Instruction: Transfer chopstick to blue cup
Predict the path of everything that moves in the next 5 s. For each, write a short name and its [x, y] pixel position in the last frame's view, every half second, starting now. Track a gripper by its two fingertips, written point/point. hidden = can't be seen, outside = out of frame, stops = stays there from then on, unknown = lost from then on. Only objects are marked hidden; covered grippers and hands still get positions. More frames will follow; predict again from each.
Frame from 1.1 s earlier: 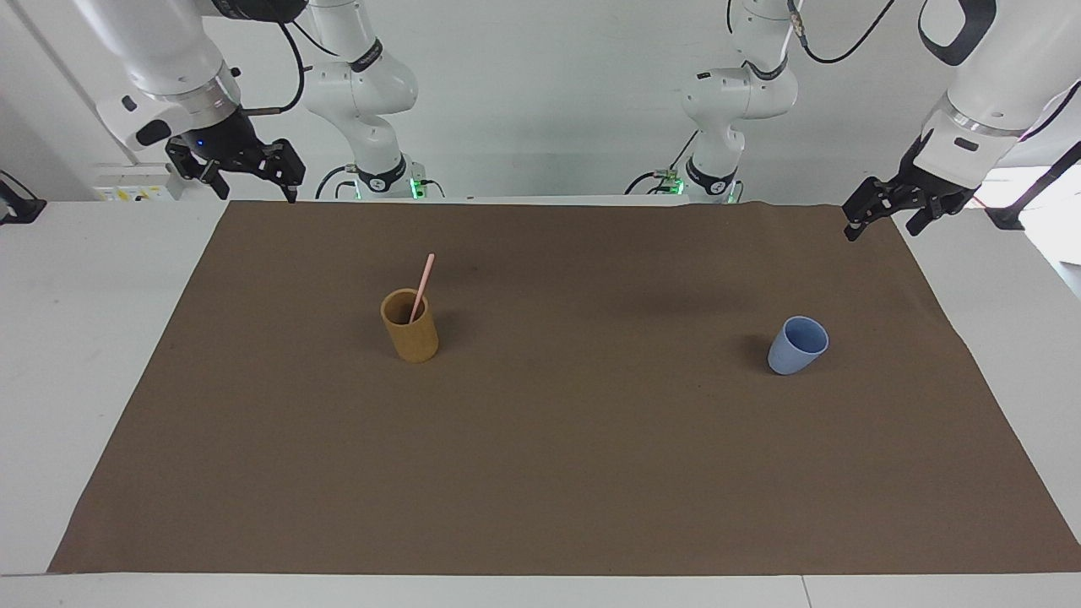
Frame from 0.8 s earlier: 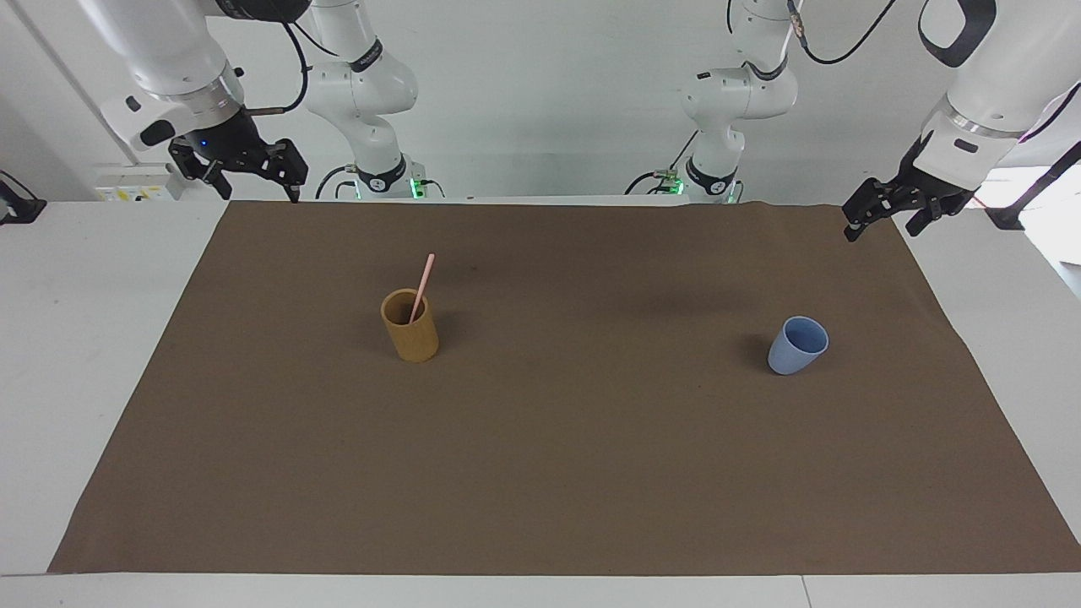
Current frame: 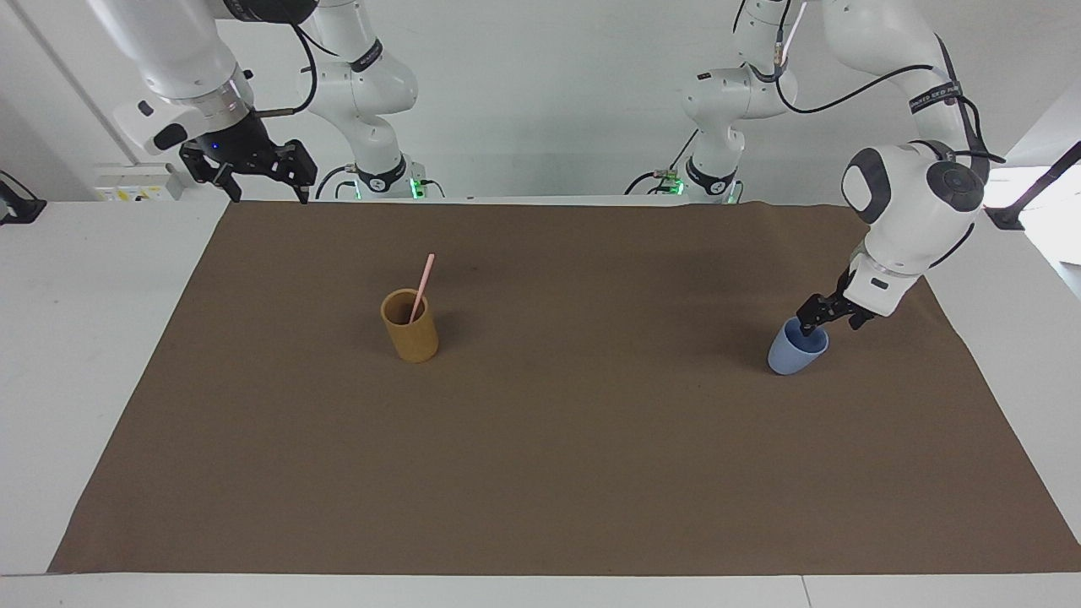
pink chopstick: [417, 304] [417, 304] [417, 304] [416, 307] [417, 306] [418, 287] [440, 250] [537, 239] [654, 270] [656, 278] [641, 280]
blue cup: [797, 345] [798, 345] [798, 348] [695, 343] [627, 326] stops
robot's left gripper: [810, 332]/[855, 325] [807, 336]/[841, 329] [821, 338]/[823, 337] [719, 333]/[721, 333] [635, 314]/[637, 314] [635, 317]/[640, 315] [647, 312]/[683, 297] [777, 272]/[823, 257] [840, 262]/[888, 256] stops
robot's right gripper: [239, 197]/[302, 199] [342, 216]/[396, 219] [401, 256]/[444, 269] [409, 266]/[437, 276] [422, 268]/[427, 270] [422, 242]/[426, 243] [422, 177]/[427, 178] [571, 173]/[575, 174] [673, 222]/[677, 224] [680, 230]/[683, 232] [666, 234]/[668, 237]

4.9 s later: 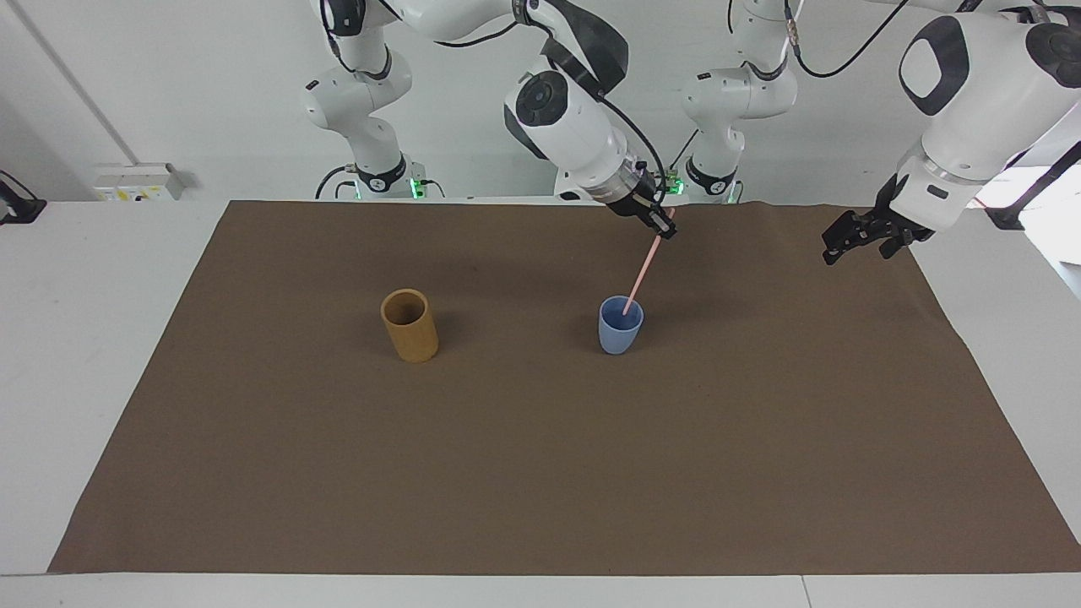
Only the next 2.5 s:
pink chopstick: [642, 277] [634, 295] stops
robot's right gripper: [667, 234]/[670, 237] [645, 233]/[662, 253] [485, 267]/[519, 290] [270, 236]/[326, 246] [209, 200]/[274, 207] [218, 203]/[282, 208]

